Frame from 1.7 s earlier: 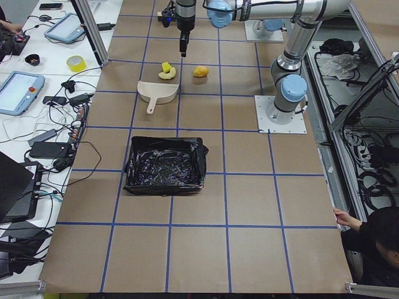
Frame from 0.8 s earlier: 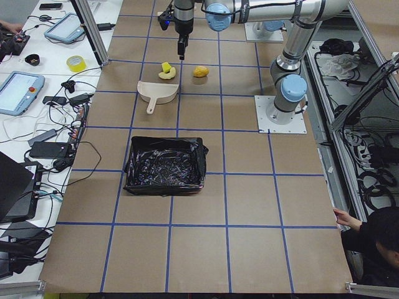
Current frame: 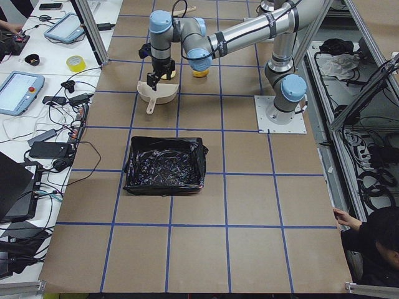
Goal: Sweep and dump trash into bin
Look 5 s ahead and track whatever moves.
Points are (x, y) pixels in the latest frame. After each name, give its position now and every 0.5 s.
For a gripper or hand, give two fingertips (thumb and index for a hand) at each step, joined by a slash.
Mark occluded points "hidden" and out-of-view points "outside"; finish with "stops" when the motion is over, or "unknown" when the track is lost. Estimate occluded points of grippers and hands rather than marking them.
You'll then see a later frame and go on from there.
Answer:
hand brush with black bristles: (171, 14) (171, 14) (171, 14) (171, 14) (172, 14) (172, 14) (172, 14) (173, 13) (174, 15) (175, 31) (177, 47)
robot's left gripper: (155, 90)/(168, 80) (141, 98)/(158, 95) (138, 105)/(155, 103) (144, 108)/(160, 105) (147, 109)/(161, 106) (152, 107)/(158, 106) (154, 103)/(160, 102) (157, 104)/(163, 103) stops
robot's right gripper: outside outside (194, 11)/(191, 3) (194, 15)/(192, 8) (190, 14)/(189, 7) (189, 15)/(188, 10) (189, 15)/(188, 11) (188, 12)/(188, 10) (191, 13)/(190, 10) (195, 29)/(195, 26) (192, 47)/(192, 44)

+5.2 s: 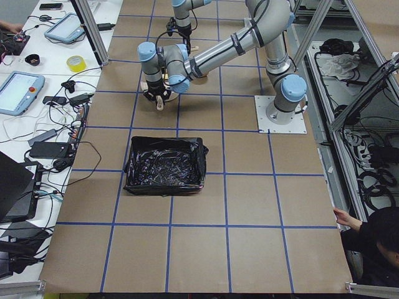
beige dustpan: (161, 91) (161, 91) (162, 91) (165, 92) (181, 93) (192, 93) (196, 91) (195, 91) (191, 90) (188, 90) (184, 90)
hand brush with black bristles: (178, 53) hidden hidden hidden (213, 43) (213, 52) (210, 68) (204, 76) (198, 67) (193, 59) (187, 53)
yellow sponge piece: (166, 67) hidden hidden hidden (190, 92) (193, 91) (197, 90) (197, 90) hidden hidden hidden
pale curved peel piece: (168, 75) (167, 80) (166, 85) (166, 89) hidden hidden hidden hidden hidden hidden hidden
orange-yellow bread roll: (201, 72) (201, 72) (201, 72) (201, 72) (201, 72) (201, 72) (201, 72) hidden hidden hidden (171, 75)
robot's left gripper: (158, 105)/(164, 104) (158, 105)/(164, 104) (158, 104)/(164, 104) (161, 105)/(167, 104) (174, 106)/(181, 106) (191, 104)/(197, 103) (194, 103)/(200, 102) (193, 102)/(199, 102) (191, 103)/(197, 102) (187, 101)/(193, 101) (184, 104)/(191, 103)
robot's right gripper: (189, 53)/(189, 50) (188, 70)/(188, 67) (185, 80)/(185, 77) (185, 66)/(186, 64) (209, 47)/(210, 44) (233, 51)/(234, 48) (232, 70)/(233, 67) (227, 83)/(227, 80) (223, 78)/(222, 76) (217, 65)/(217, 62) (207, 48)/(207, 44)

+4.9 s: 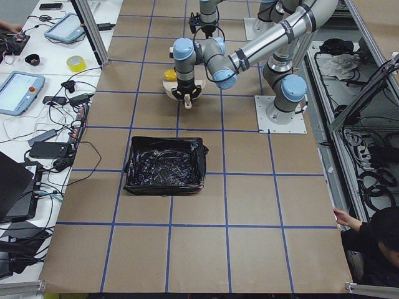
beige dustpan: (185, 90) (182, 92) (180, 95) (178, 97) (178, 97) (178, 97) (178, 96) (176, 96) (172, 95) (167, 95) (162, 103)
hand brush with black bristles: (188, 52) (183, 54) (177, 56) (173, 59) (177, 67) (182, 79) (181, 84) (179, 77) (174, 61) (170, 45) (171, 28)
yellow sponge piece: hidden hidden hidden hidden hidden hidden hidden hidden hidden (160, 96) (157, 105)
orange-yellow bread roll: (171, 75) hidden hidden hidden hidden (171, 84) (169, 90) (167, 90) (162, 90) (158, 89) (153, 98)
robot's left gripper: (185, 103)/(191, 102) (185, 106)/(191, 105) (180, 109)/(187, 108) (178, 109)/(184, 108) (178, 109)/(184, 108) (179, 109)/(185, 108) (179, 109)/(184, 108) (177, 107)/(183, 106) (175, 108)/(181, 106) (172, 109)/(179, 108) (168, 113)/(175, 111)
robot's right gripper: (209, 51)/(209, 48) (205, 43)/(205, 40) (197, 45)/(196, 42) (191, 54)/(190, 51) (198, 67)/(198, 64) (203, 81)/(203, 78) (203, 90)/(204, 87) (201, 85)/(201, 82) (196, 71)/(196, 68) (191, 50)/(191, 47) (192, 28)/(192, 25)

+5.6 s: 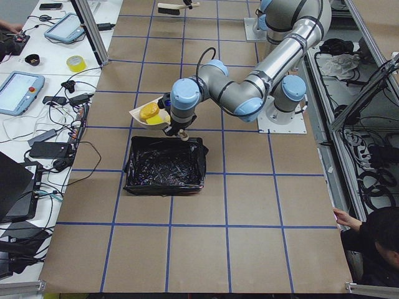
beige dustpan: (155, 116) (167, 142) (175, 164) (178, 172) (176, 166) (174, 161) (171, 156) (162, 141) (150, 117) (138, 94) (142, 90)
yellow sponge piece: (154, 120) (167, 145) (173, 163) (175, 171) hidden hidden (165, 173) (164, 173) (163, 173) stops
pale curved peel piece: (167, 116) (180, 140) (186, 156) (189, 164) hidden hidden hidden hidden hidden (183, 154) (183, 154)
orange-yellow bread roll: (149, 111) (160, 137) (166, 154) (168, 161) hidden hidden hidden hidden hidden (161, 162) (161, 162)
human hand on the left: (19, 32)/(23, 29) (19, 32)/(23, 29) (19, 32)/(23, 29) (18, 32)/(23, 30) (18, 34)/(22, 32) (18, 35)/(22, 34) (16, 37)/(20, 36) stops
robot's left gripper: (177, 135)/(183, 131) (193, 157)/(198, 151) (204, 174)/(210, 168) (197, 177)/(205, 171) (189, 166)/(197, 162) (177, 153)/(186, 150) (170, 147)/(180, 145) (162, 137)/(171, 136) (147, 121)/(156, 121) (137, 105)/(145, 106) (140, 93)/(146, 94)
robot's right gripper: (191, 10)/(192, 7) (190, 11)/(190, 8) (188, 13)/(188, 11) (183, 12)/(184, 4) outside outside outside stops

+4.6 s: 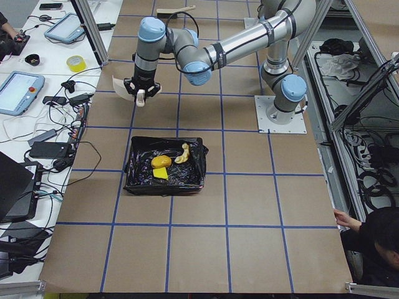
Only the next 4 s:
beige dustpan: (136, 89) (143, 90) (151, 91) (155, 91) (156, 91) stops
robot's left gripper: (136, 101)/(144, 102) (141, 95)/(148, 96) (147, 104)/(153, 104) (150, 103)/(156, 104) (149, 99)/(157, 100) (150, 84)/(166, 81) (165, 58)/(179, 49) (180, 46)/(189, 34) (189, 47)/(194, 34)

